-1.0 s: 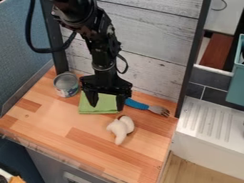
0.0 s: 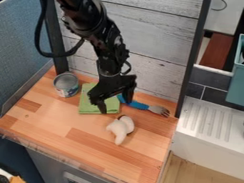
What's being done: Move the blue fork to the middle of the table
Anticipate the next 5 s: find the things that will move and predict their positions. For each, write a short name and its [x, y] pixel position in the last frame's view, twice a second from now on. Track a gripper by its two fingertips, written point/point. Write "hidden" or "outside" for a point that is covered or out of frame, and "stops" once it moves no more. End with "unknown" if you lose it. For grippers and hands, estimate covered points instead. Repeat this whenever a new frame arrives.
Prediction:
blue-handled fork: [143, 107] [143, 107] [143, 107] [143, 107] [143, 107] [143, 108] [142, 105] [138, 97] [131, 102] [121, 106] [111, 111]
black robot gripper: [104, 113]/[128, 104] [117, 106]/[135, 93] [125, 107]/[140, 93] [126, 109]/[139, 96] [127, 111]/[138, 99] [129, 111]/[136, 103] [129, 106]/[133, 100] [125, 97]/[129, 91] [117, 102]/[122, 96] [107, 107]/[112, 100] [96, 112]/[101, 105]

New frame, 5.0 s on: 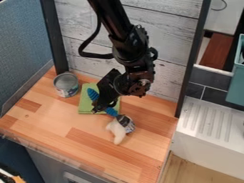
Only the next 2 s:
blue-handled fork: [111, 111] [97, 111] [76, 109] [59, 105] [46, 103]
white plush toy: [120, 130] [107, 128] [90, 128] [75, 124] [61, 121]
black robot gripper: [96, 112]/[101, 105] [82, 113]/[88, 106] [61, 110]/[66, 104] [45, 107]/[50, 100] [34, 105]/[39, 98]

